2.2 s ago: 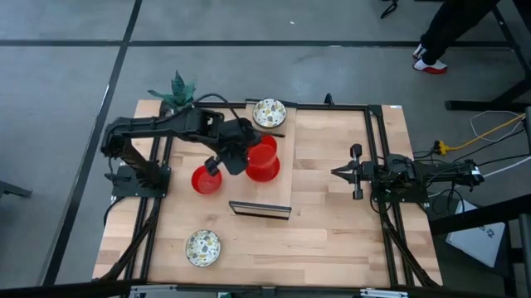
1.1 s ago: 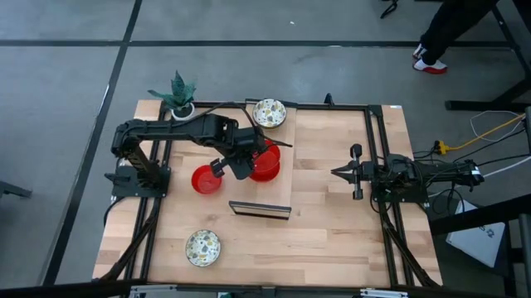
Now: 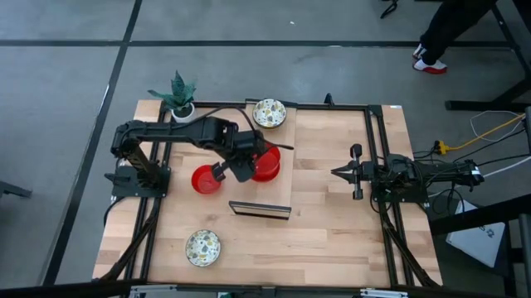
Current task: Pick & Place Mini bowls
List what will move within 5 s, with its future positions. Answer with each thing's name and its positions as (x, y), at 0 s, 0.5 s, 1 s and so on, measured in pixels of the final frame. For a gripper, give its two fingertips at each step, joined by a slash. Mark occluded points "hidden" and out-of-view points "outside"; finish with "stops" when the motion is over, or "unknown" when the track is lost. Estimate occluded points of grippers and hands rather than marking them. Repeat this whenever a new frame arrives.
robot's left gripper: (249, 168)/(249, 168) (249, 169)/(248, 169) (250, 169)/(247, 171) (250, 166)/(247, 169) (251, 165)/(247, 168) (253, 160)/(245, 166) (243, 159)/(238, 164) (240, 157)/(240, 158) (259, 151)/(259, 151) (259, 151)/(259, 151) (253, 154)/(253, 154)

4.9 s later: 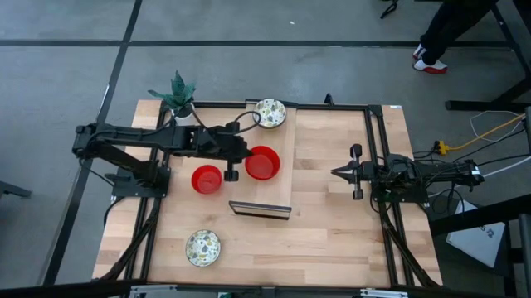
robot's left gripper: (254, 154)/(254, 154) (253, 158)/(253, 158) (253, 160)/(253, 160) (252, 161)/(252, 161) (250, 157)/(250, 157) (224, 161)/(224, 161) (216, 178)/(215, 181) (207, 182)/(206, 192) (195, 184)/(193, 194) (190, 187)/(187, 197) (203, 186)/(197, 195)

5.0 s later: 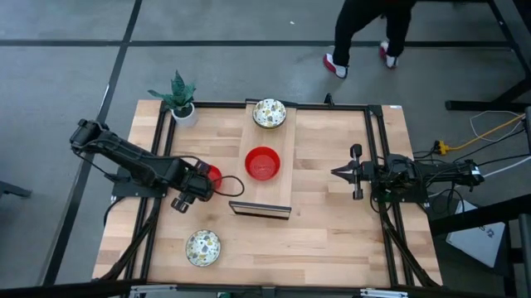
red mini bowl: (207, 180) (207, 180) (207, 180) (207, 180) (207, 180) (208, 179) (208, 178) (207, 173) (209, 159) (218, 147) (236, 142)
robot's left gripper: (203, 186)/(197, 195) (196, 184)/(188, 190) (200, 183)/(192, 189) (200, 182)/(193, 188) (200, 182)/(193, 188) (198, 183)/(194, 187) (197, 188)/(196, 188) (199, 186)/(198, 186) (199, 173)/(199, 173) (206, 160)/(206, 160) (226, 157)/(226, 157)

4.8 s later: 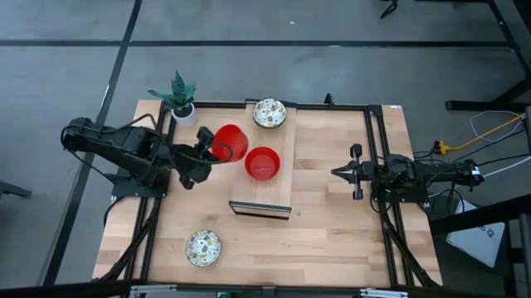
red mini bowl: (230, 143) (246, 144) (258, 152) (260, 155) (261, 156) (262, 157) stops
robot's left gripper: (220, 159)/(220, 159) (237, 158)/(237, 158) (246, 165)/(246, 165) (249, 165)/(249, 165) (251, 156)/(251, 156) (250, 162)/(250, 162) (248, 168)/(248, 168) (248, 167)/(247, 168) (249, 164)/(247, 166) (251, 161)/(246, 166) (247, 156)/(243, 161)

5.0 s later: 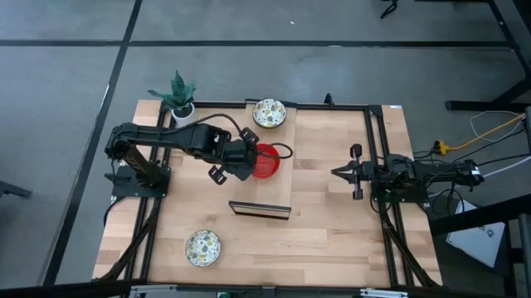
robot's left gripper: (247, 156)/(243, 161) (241, 159)/(241, 159) (232, 173)/(232, 173) (217, 200)/(217, 200) (202, 220)/(202, 220) (202, 218)/(199, 226) (206, 223)/(199, 239) stops

